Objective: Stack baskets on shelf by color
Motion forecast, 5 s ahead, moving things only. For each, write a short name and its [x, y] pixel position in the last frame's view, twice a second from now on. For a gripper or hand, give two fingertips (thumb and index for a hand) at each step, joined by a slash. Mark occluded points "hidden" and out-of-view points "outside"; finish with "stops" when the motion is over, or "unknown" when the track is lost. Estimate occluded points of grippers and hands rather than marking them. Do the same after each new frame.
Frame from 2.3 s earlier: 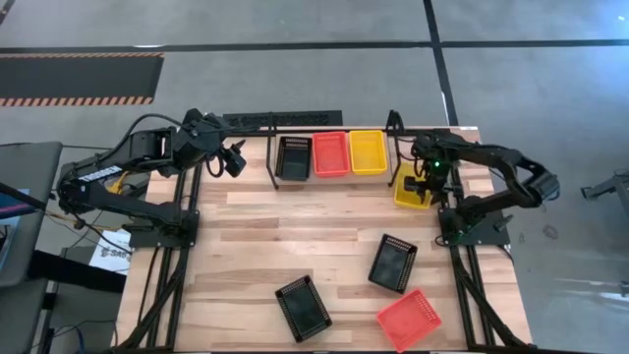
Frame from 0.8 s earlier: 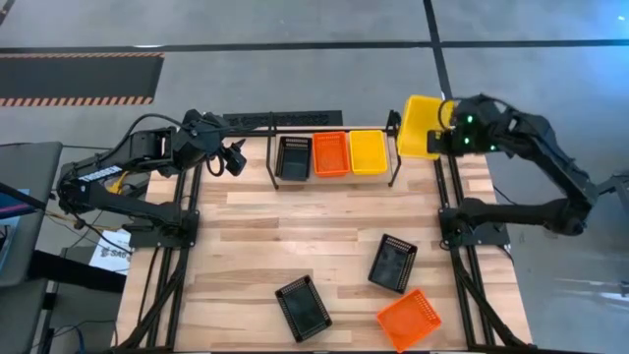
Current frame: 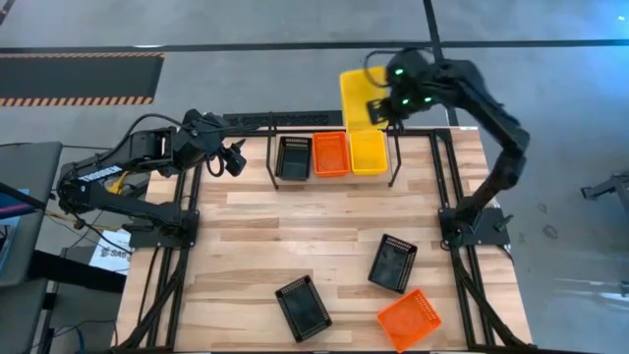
yellow plastic basket: [366, 99] [353, 119] [398, 108] [389, 107] [353, 118] [366, 140] [370, 146] [368, 145] [367, 144] [366, 147] [365, 149]
robot's right gripper: [378, 114]/[378, 114] [358, 135]/[358, 135] [403, 128]/[404, 127] [403, 118]/[403, 118] [363, 131]/[363, 131] [370, 155]/[370, 155] [378, 163]/[378, 163] [383, 148]/[383, 148] [382, 155]/[382, 155] [383, 159]/[384, 159] [378, 160]/[383, 159]

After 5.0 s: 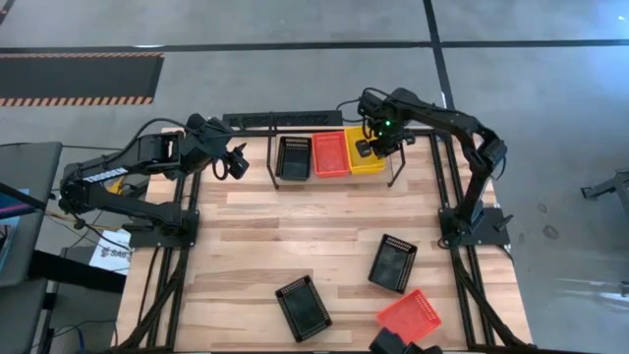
robot's left gripper: [232, 130]/[245, 143] [232, 130]/[245, 143] [231, 130]/[245, 143] [232, 131]/[244, 144] [235, 138]/[246, 151] [224, 145]/[236, 157] stops
robot's right gripper: [378, 160]/[383, 159] [378, 154]/[390, 150] [350, 132]/[359, 125] [351, 170]/[357, 161] [308, 189]/[314, 180] [328, 256]/[332, 250] [370, 254]/[372, 245] [430, 284]/[429, 274] [387, 291]/[386, 280] [365, 277]/[367, 267] [415, 264]/[420, 256]

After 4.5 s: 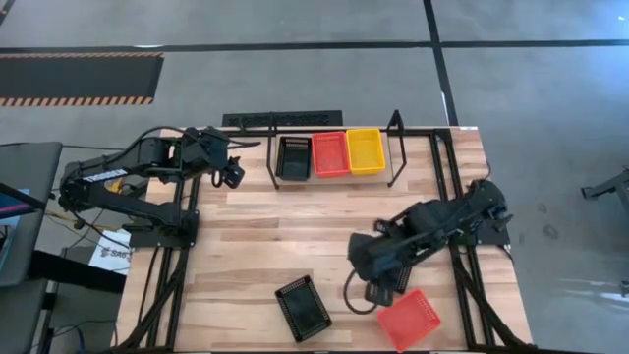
red-orange plastic basket: [409, 320] [409, 320] [409, 320] [409, 320] [409, 320] [409, 320] [407, 321] [389, 314] [355, 253] [336, 159] [330, 134]
robot's right gripper: [365, 277]/[367, 267] [415, 264]/[420, 256] [442, 271]/[449, 266] [431, 300]/[442, 295] [427, 308]/[441, 301] [425, 307]/[438, 301] [421, 310]/[430, 305] [417, 314]/[417, 313] [369, 246]/[369, 245] [358, 118]/[358, 118] [343, 122]/[343, 122]

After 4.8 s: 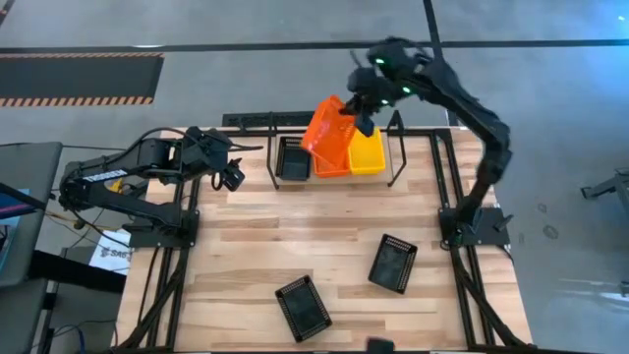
red-orange plastic basket: [330, 132] [329, 138] [328, 145] [330, 148] [332, 151] [334, 154] stops
robot's right gripper: [339, 112]/[339, 112] [336, 120]/[336, 120] [326, 125]/[326, 125] [332, 125]/[331, 125] [335, 128]/[335, 128] [332, 136]/[332, 136] [334, 138]/[333, 138] [329, 136]/[329, 133] [332, 125]/[332, 122] [330, 127]/[329, 124] [331, 130]/[331, 130]

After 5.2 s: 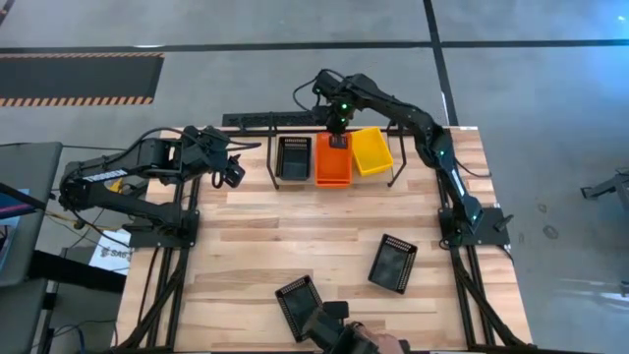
human hand: [364, 349]/[353, 326] [356, 352]/[358, 335] [352, 352]/[361, 340] [353, 352]/[364, 339] [350, 352]/[359, 340] [347, 352]/[355, 342] [347, 352]/[355, 341] [348, 352]/[358, 337] [348, 351]/[358, 335] [351, 352]/[358, 334] [354, 352]/[358, 333]
robot's right gripper: [328, 134]/[328, 134] [333, 120]/[333, 120] [329, 132]/[329, 129] [335, 141]/[335, 140] [331, 146]/[330, 144] [330, 138]/[330, 133] [329, 135]/[328, 129] [332, 131]/[331, 126] [330, 134]/[329, 129] [328, 136]/[328, 131] [330, 136]/[330, 136]

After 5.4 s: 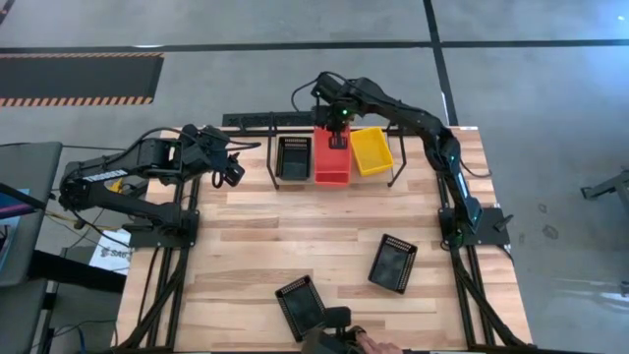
red-orange plastic basket: [332, 149] [331, 150] [330, 155] [329, 159] stops
human hand: [356, 352]/[358, 333] [354, 352]/[363, 343] [362, 352]/[368, 345] [370, 352]/[374, 346] [369, 352]/[367, 339] [367, 351]/[357, 329] [361, 352]/[366, 342] outside outside outside outside
robot's left gripper: [224, 141]/[238, 152] [224, 141]/[238, 152] [224, 141]/[238, 152] [224, 141]/[238, 152] [224, 141]/[238, 152] [224, 141]/[238, 152] [224, 141]/[238, 152] [250, 174]/[259, 187] [285, 232]/[290, 246] [286, 252]/[292, 263] [283, 257]/[288, 266]
robot's right gripper: [328, 129]/[328, 129] [330, 133]/[330, 133] [330, 141]/[330, 141] [326, 147]/[326, 147] [330, 144]/[330, 144] [327, 146]/[328, 141] [323, 140]/[323, 131] [343, 111]/[345, 102] [363, 99]/[366, 89] [358, 102]/[360, 92] [353, 132]/[353, 120]

